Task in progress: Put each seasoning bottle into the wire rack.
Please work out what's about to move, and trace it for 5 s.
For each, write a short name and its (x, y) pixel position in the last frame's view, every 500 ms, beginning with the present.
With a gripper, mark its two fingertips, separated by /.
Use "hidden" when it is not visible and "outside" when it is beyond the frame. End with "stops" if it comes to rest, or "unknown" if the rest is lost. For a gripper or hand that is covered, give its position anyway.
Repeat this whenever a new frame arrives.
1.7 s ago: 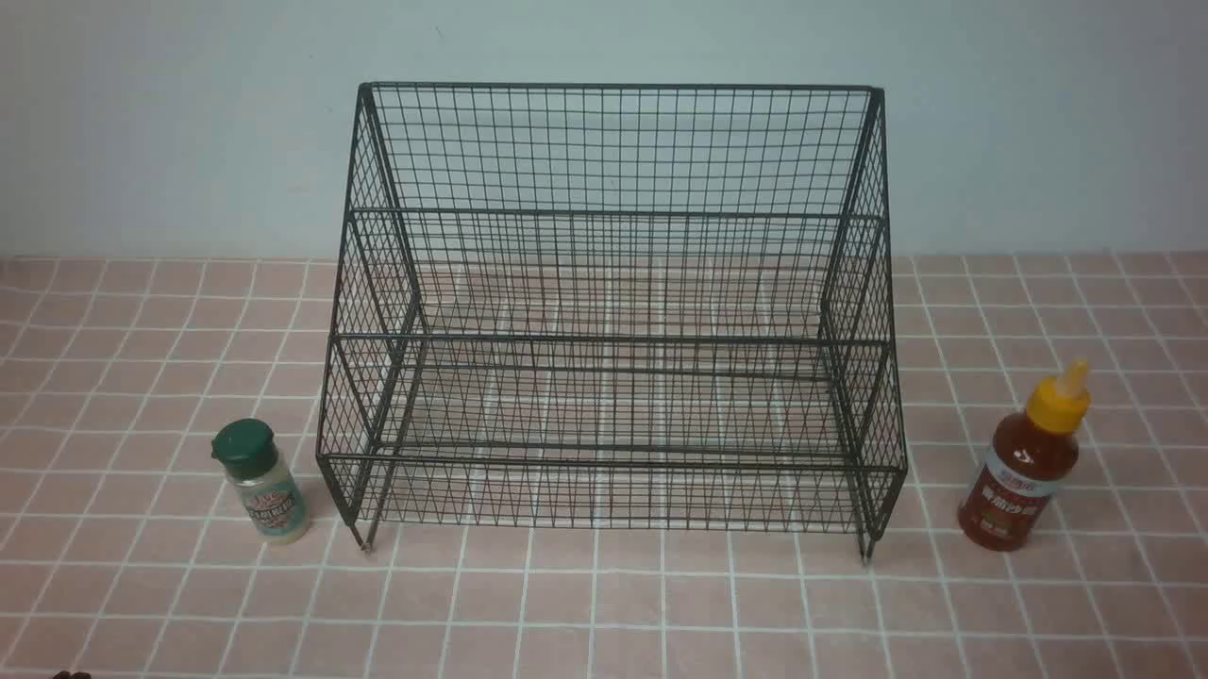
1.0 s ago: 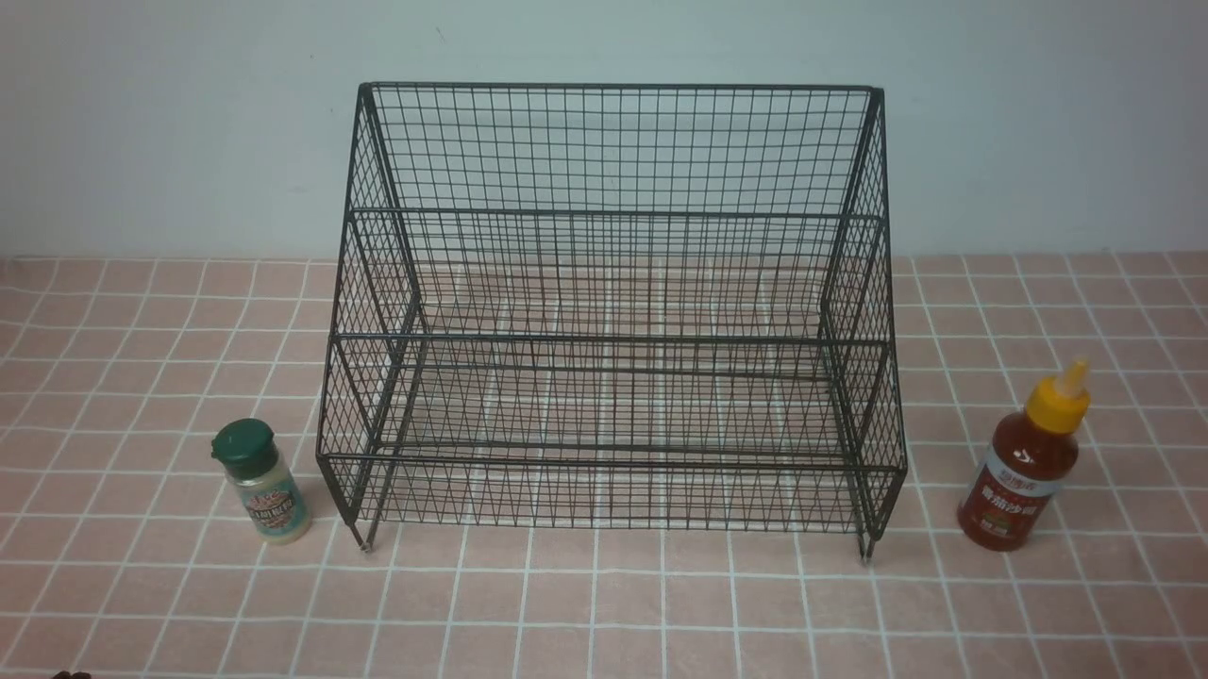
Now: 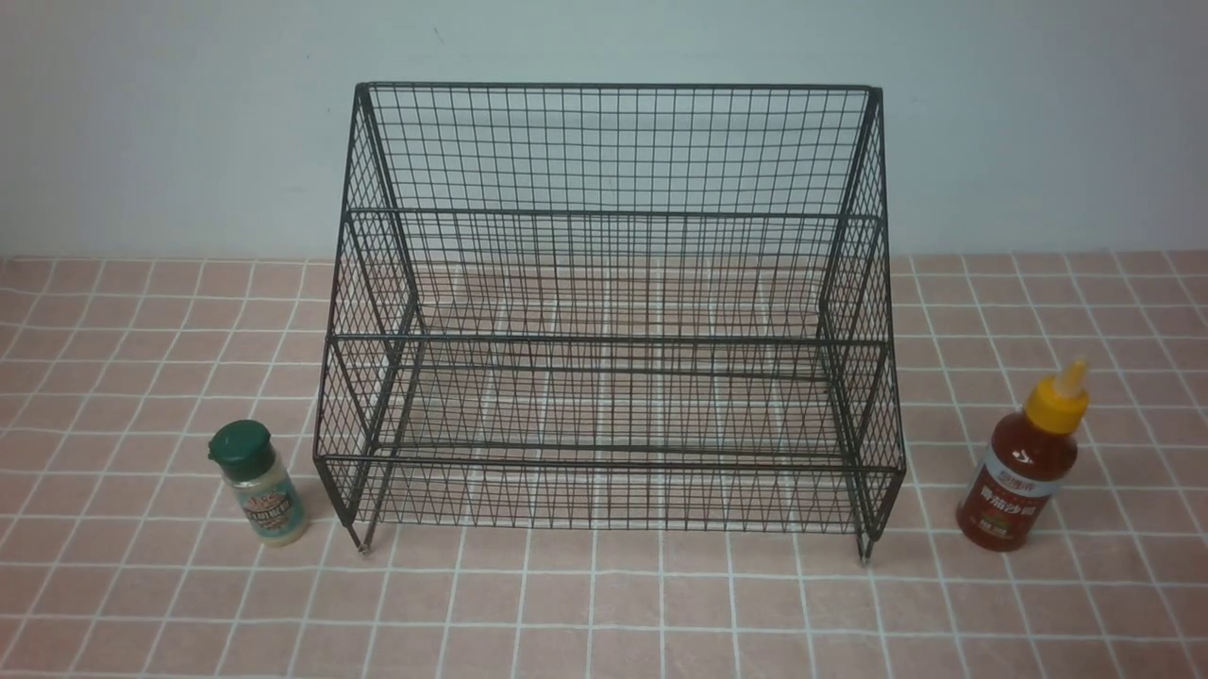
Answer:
green-capped seasoning shaker: (262, 483) (262, 483) (262, 483) (262, 483) (262, 483) (262, 483) (264, 480) (266, 478) (264, 474) (260, 470) (199, 389)
robot's left gripper: outside (17, 467)/(18, 467) (156, 460)/(198, 463) (135, 461)/(219, 456) (158, 456)/(238, 449) (188, 448)/(264, 443) (199, 465)/(273, 458) (212, 454)/(284, 448) (230, 411)/(295, 407) (239, 411)/(282, 409) (178, 356)/(229, 357)

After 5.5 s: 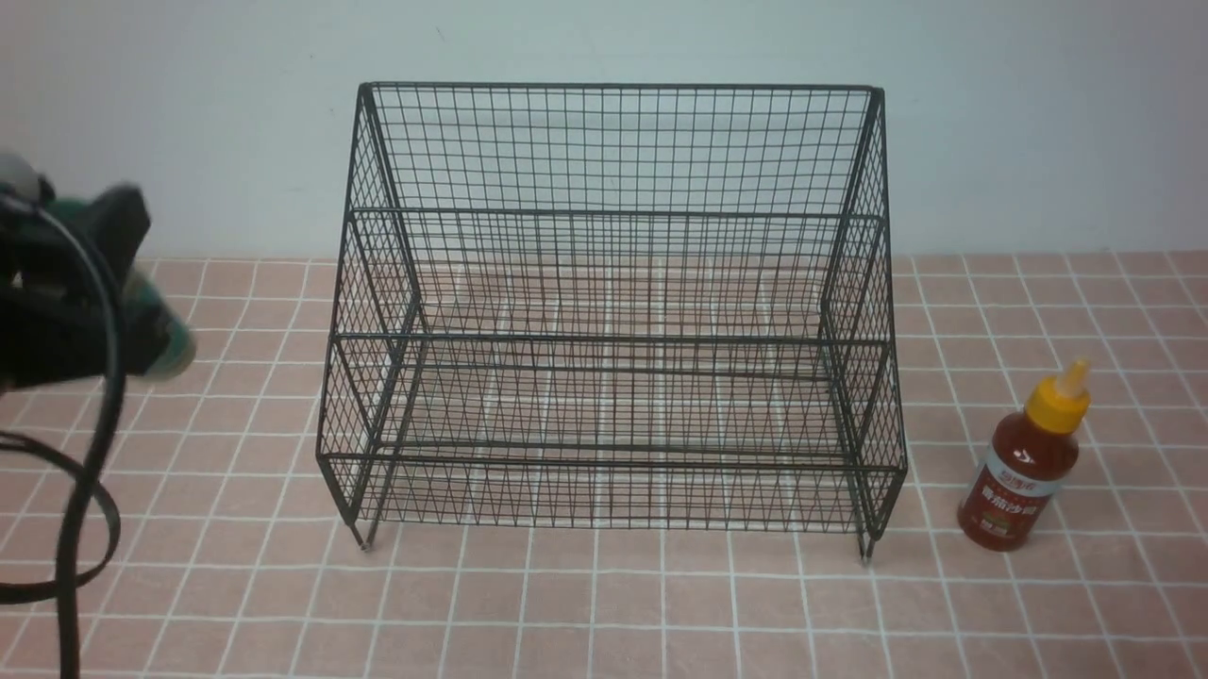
green-capped seasoning shaker: (121, 292) (347, 302) (465, 349) (484, 395) (493, 432) stops
robot's left gripper: (69, 204)/(136, 211) (337, 211)/(390, 229) (475, 276)/(517, 296) (493, 310)/(532, 332) (502, 355)/(539, 375) (502, 368)/(540, 386) (477, 326)/(528, 347) (248, 145)/(250, 145) outside outside outside

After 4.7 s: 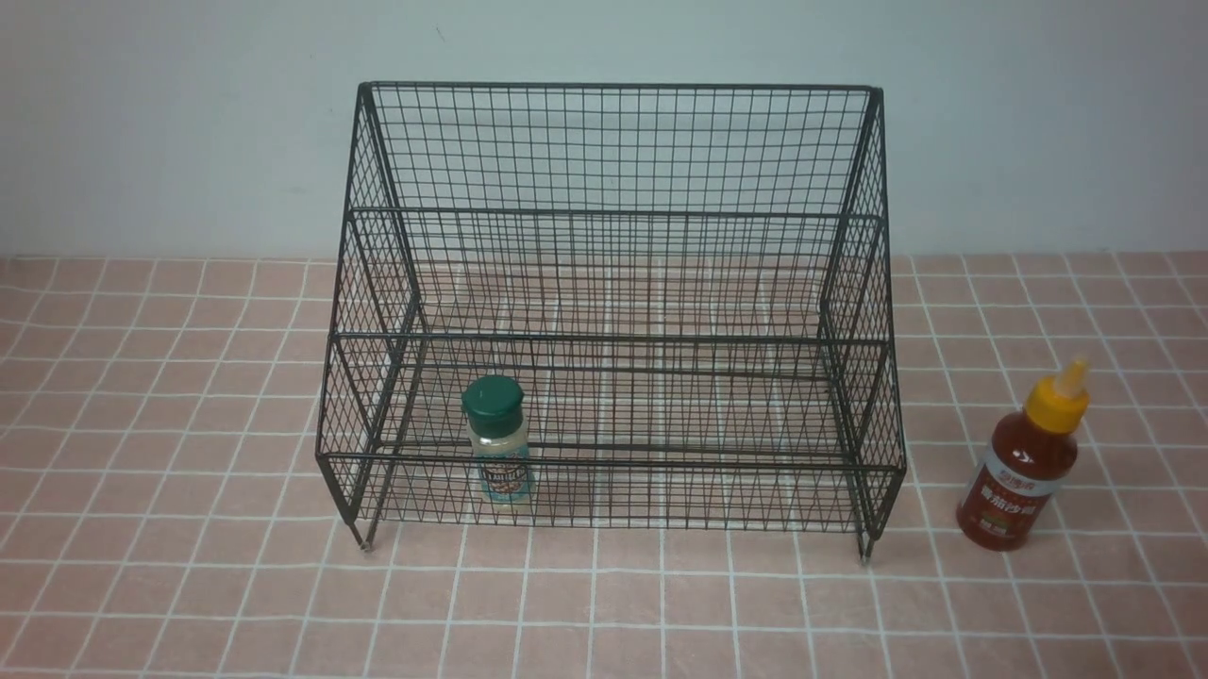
red sauce bottle with yellow cap: (1023, 466) (1023, 466) (1023, 466) (1023, 466) (1023, 466) (1023, 466) (1023, 466) (1023, 466) (1023, 466) (1034, 402) (1053, 295)
robot's right gripper: outside outside outside outside outside outside outside outside (1084, 313)/(1155, 313) (1015, 360)/(1070, 360) (1065, 258)/(1108, 256)

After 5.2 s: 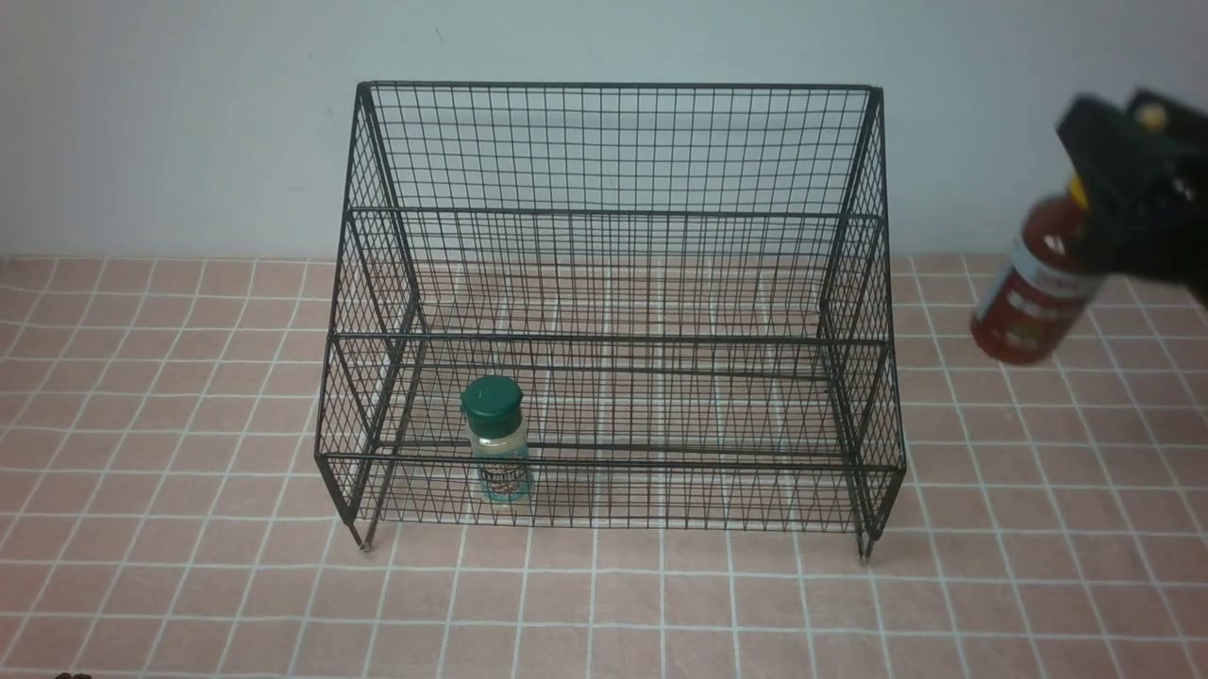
red sauce bottle with yellow cap: (1061, 253) (886, 196) (757, 253) (751, 285) (740, 318) (719, 345) stops
robot's right gripper: (1088, 119)/(1134, 115) (816, 35)/(855, 27) (725, 121)/(760, 112) (713, 199)/(745, 192) (714, 200)/(746, 193) (709, 199)/(751, 190) (847, 95)/(894, 89) outside outside outside outside

